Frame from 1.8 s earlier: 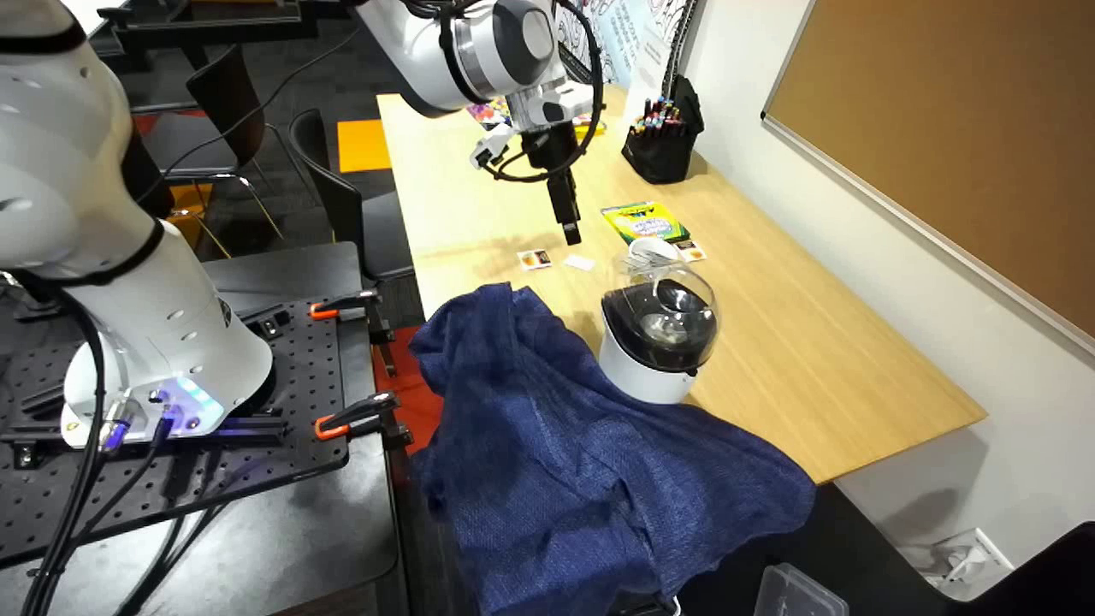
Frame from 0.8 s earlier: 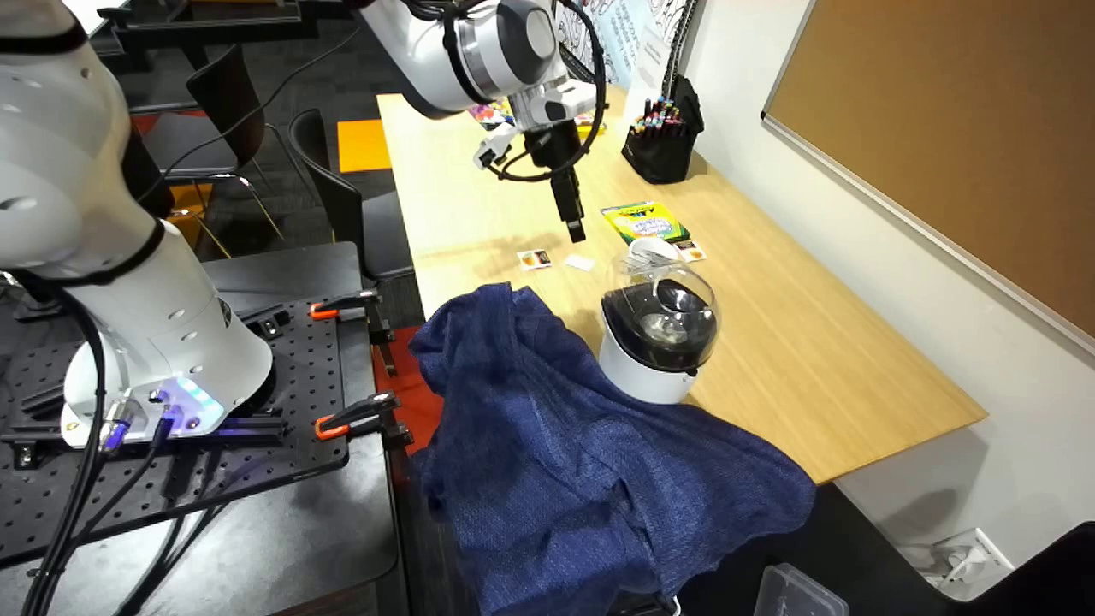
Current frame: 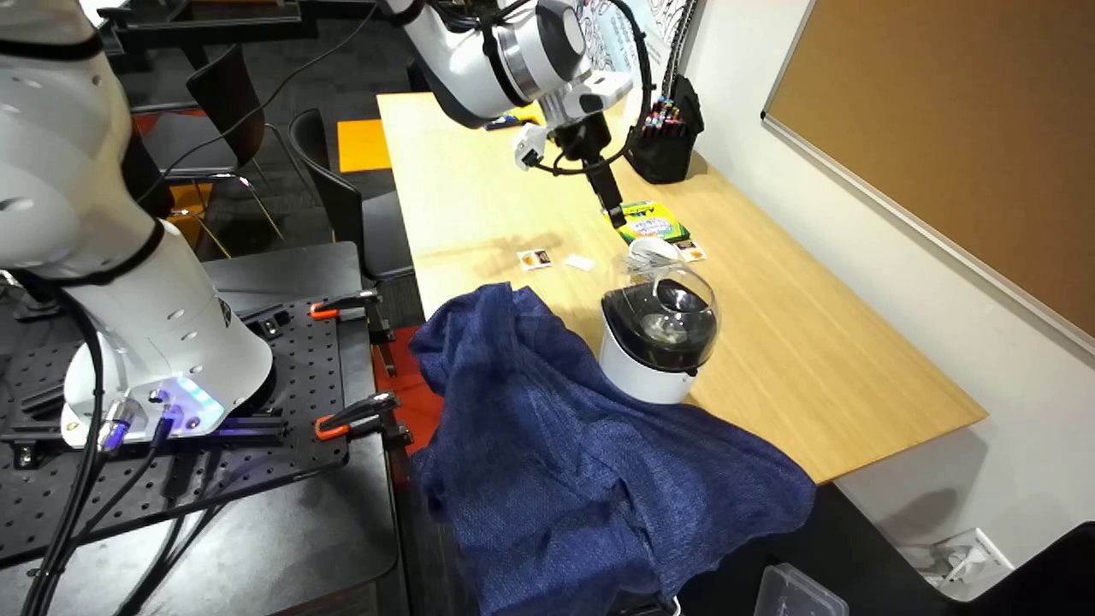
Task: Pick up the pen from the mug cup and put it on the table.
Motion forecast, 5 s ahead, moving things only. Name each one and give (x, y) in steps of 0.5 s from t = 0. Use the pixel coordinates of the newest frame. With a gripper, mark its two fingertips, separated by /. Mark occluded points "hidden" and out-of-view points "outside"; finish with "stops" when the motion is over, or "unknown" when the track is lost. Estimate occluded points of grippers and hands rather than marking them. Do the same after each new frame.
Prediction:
gripper: (621, 224)/(608, 205) (636, 222)/(613, 205) (641, 211)/(606, 200) (646, 228)/(603, 222) (658, 231)/(611, 230) (661, 239)/(615, 238) (670, 251)/(625, 248) (671, 252)/(626, 248) (676, 255)/(629, 253) (674, 259)/(630, 258) (662, 267)/(639, 267)

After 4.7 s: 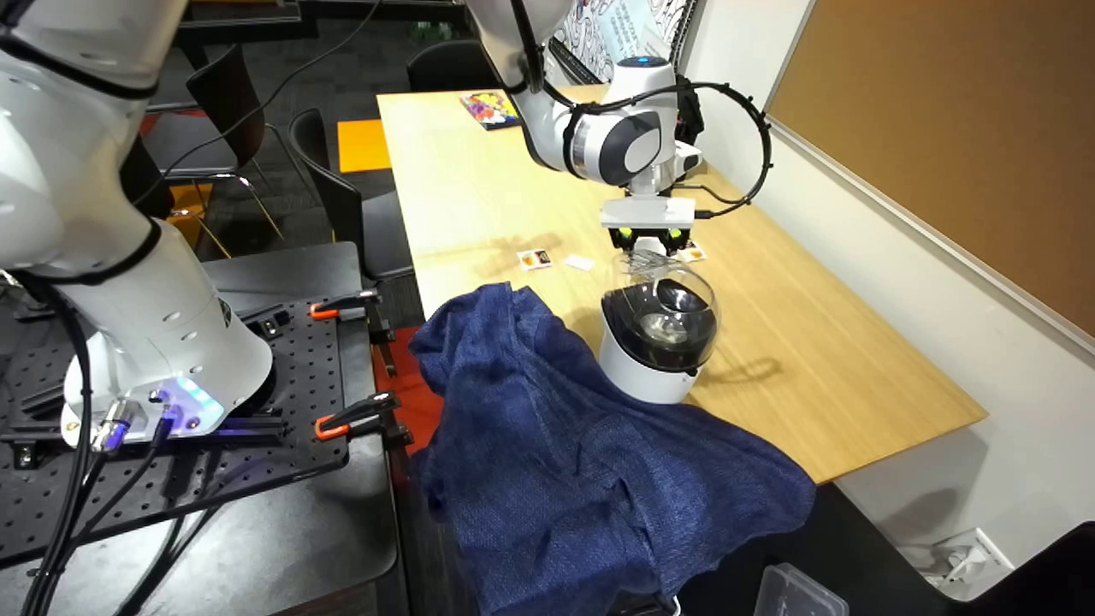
black pen: (654, 262) (654, 262) (654, 264) (655, 264) (659, 257) (667, 234) (660, 215) (631, 201) (594, 188) (571, 196) (555, 230)
gripper: (668, 263)/(635, 263) (659, 269)/(639, 268) (657, 269)/(644, 269) (655, 268)/(652, 268) (663, 256)/(660, 256) (672, 237)/(668, 237) (661, 213)/(658, 214) (631, 202)/(628, 203) (593, 192)/(590, 192) (572, 198)/(569, 198) (556, 232)/(553, 232)

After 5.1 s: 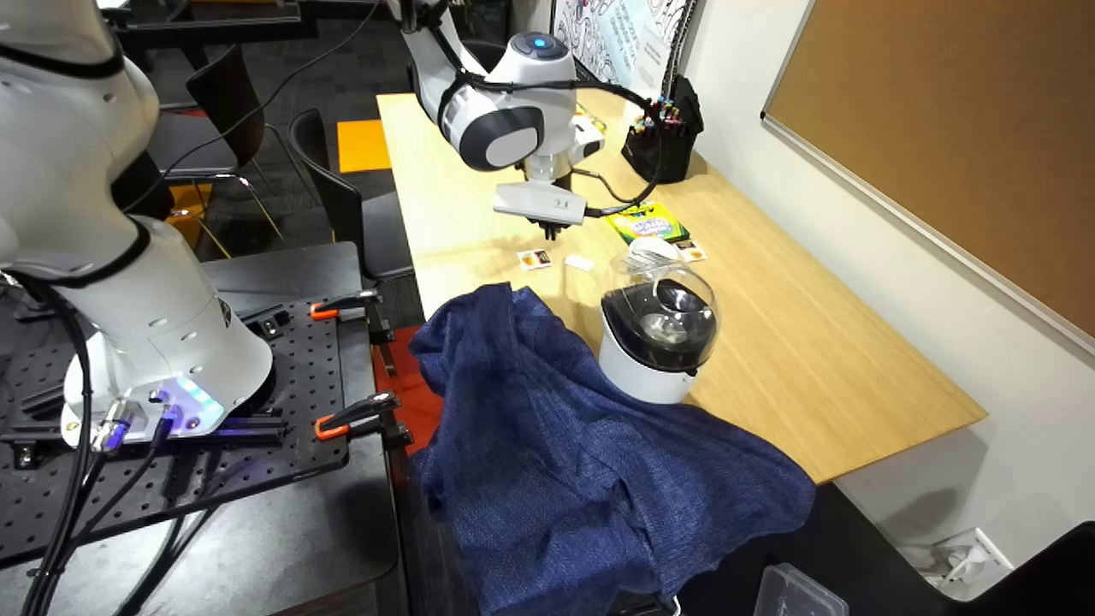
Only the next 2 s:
black pen: (553, 234) (553, 263) (558, 279) stops
gripper: (555, 236)/(552, 236) (561, 254)/(550, 253) (587, 251)/(549, 249) (609, 209)/(561, 213) (633, 177)/(580, 186)

